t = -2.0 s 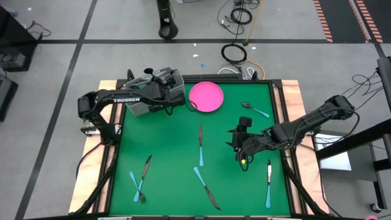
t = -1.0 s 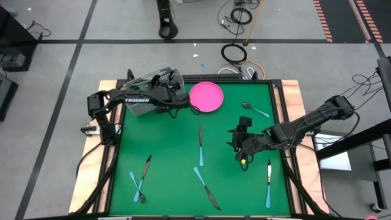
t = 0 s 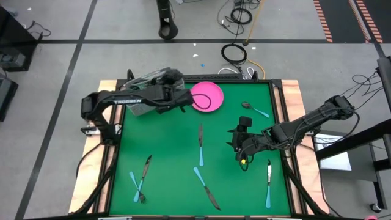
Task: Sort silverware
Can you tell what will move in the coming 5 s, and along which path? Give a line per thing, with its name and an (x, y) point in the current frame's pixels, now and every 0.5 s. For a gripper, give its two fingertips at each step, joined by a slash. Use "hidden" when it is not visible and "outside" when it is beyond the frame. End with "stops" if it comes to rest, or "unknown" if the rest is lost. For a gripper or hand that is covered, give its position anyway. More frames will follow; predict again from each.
robot's left gripper: (167, 72)/(164, 75) (186, 106)/(186, 111) (210, 134)/(210, 140) (227, 141)/(227, 147) (233, 140)/(232, 145) (201, 119)/(202, 125) (167, 120)/(167, 125) (175, 127)/(175, 133) (175, 129)/(175, 134) (170, 143)/(169, 149) (165, 147)/(164, 153)
robot's right gripper: (226, 142)/(228, 132) (226, 142)/(228, 132) (235, 148)/(237, 139) (248, 150)/(252, 142) (254, 150)/(258, 142) (261, 150)/(265, 142) (258, 149)/(261, 141) (255, 149)/(257, 141) (255, 148)/(256, 140) (253, 149)/(255, 142) (249, 151)/(250, 143)

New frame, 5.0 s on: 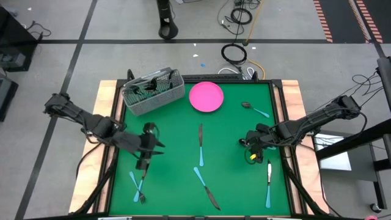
blue-handled fork: (137, 188) (137, 188) hidden hidden hidden hidden (153, 172) (141, 131) (132, 98) (132, 92) (133, 91)
robot's left gripper: (165, 147)/(164, 153) (160, 163)/(158, 168) (140, 171)/(138, 177) (136, 182)/(133, 187) (138, 185)/(135, 189) (136, 185)/(135, 185) (146, 175)/(146, 176) (168, 132)/(168, 132) (146, 90)/(146, 90) (140, 86)/(140, 86) (141, 88)/(141, 88)
robot's right gripper: (249, 151)/(250, 143) (244, 150)/(246, 142) (243, 148)/(245, 140) (241, 147)/(243, 140) (240, 148)/(242, 140) (240, 148)/(242, 140) (240, 147)/(242, 139) (231, 147)/(232, 139) stops

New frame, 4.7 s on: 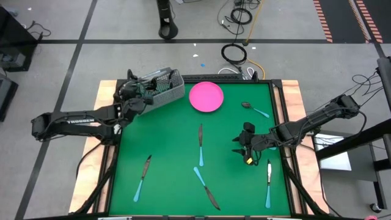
robot's left gripper: (139, 87)/(139, 87) (142, 90)/(143, 90) (141, 94)/(143, 94) (142, 88)/(146, 88) (160, 100)/(163, 103) (182, 128)/(183, 133) (189, 135)/(189, 139) stops
robot's right gripper: (232, 150)/(232, 141) (232, 150)/(232, 141) (232, 150)/(232, 142) (232, 150)/(232, 142) (232, 150)/(232, 142) (235, 149)/(235, 140) (253, 144)/(256, 136) (254, 145)/(257, 137) (253, 147)/(256, 140) (254, 146)/(255, 145) (247, 139)/(247, 139)

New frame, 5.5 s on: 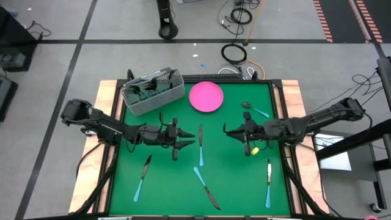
large blue-handled spoon: (229, 133) (220, 137) (214, 140) (210, 140) (206, 140) (204, 141) (204, 142) (203, 142) (203, 141) (202, 136) (183, 105)
robot's left gripper: (195, 137)/(195, 142) (203, 140)/(203, 144) (206, 142)/(206, 147) (208, 144)/(207, 148) (209, 145)/(209, 149) (209, 144)/(209, 149) (207, 143)/(207, 148) (207, 145)/(207, 146) (207, 145)/(207, 146) (204, 138)/(204, 138) (176, 92)/(176, 92)
robot's right gripper: (226, 135)/(226, 135) (216, 140)/(216, 140) (210, 142)/(210, 142) (205, 141)/(205, 141) (202, 142)/(202, 142) (202, 142)/(202, 142) (202, 144)/(202, 144) (202, 143)/(202, 143) (202, 145)/(202, 142) (211, 142)/(211, 134) (214, 145)/(214, 137)

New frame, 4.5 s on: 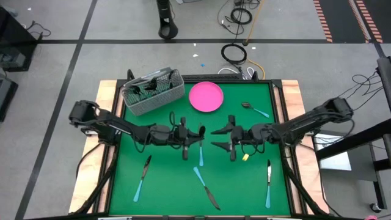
large blue-handled spoon: (202, 136) (183, 105) (164, 74) (165, 76) (168, 81) stops
small blue-handled spoon: (255, 109) (255, 109) (255, 109) (255, 109) (255, 109) (255, 109) (255, 109) (255, 109) (255, 111) (255, 112) (248, 117)
robot's left gripper: (204, 138)/(204, 138) (176, 92)/(176, 92) (166, 78)/(166, 78) (164, 77)/(166, 78) (164, 75)/(167, 76) (180, 100)/(182, 104) (189, 112)/(190, 116) (189, 112)/(190, 116) (189, 112)/(190, 116) (189, 115)/(190, 119) (189, 120)/(190, 124)
robot's right gripper: (211, 142)/(211, 134) (214, 145)/(214, 137) (214, 146)/(214, 138) (214, 146)/(214, 137) (214, 146)/(214, 137) (217, 124)/(220, 117) (241, 106)/(245, 102) (251, 107)/(256, 103) (251, 111)/(254, 107) (253, 111)/(253, 111) (245, 116)/(245, 116)

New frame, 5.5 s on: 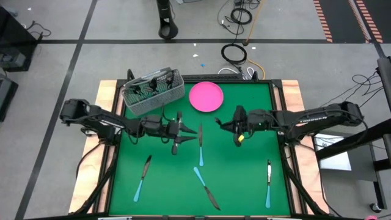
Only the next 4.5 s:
small blue-handled spoon: (223, 126) (213, 134) (208, 136) (206, 135) (206, 134) (206, 134) (206, 133) (206, 127) (195, 100) (182, 77)
robot's left gripper: (197, 134)/(197, 138) (205, 137)/(204, 141) (208, 139)/(207, 143) (208, 138)/(207, 142) (208, 136)/(208, 139) (208, 137)/(208, 137) (208, 137)/(208, 137) (208, 129)/(208, 129) (200, 104)/(200, 104) (174, 73)/(174, 73)
robot's right gripper: (220, 127)/(220, 127) (211, 138)/(211, 138) (205, 138)/(205, 138) (205, 137)/(205, 137) (205, 134)/(205, 134) (205, 134)/(205, 134) (206, 138)/(207, 130) (220, 140)/(220, 129) (225, 144)/(227, 134) (226, 144)/(228, 135)

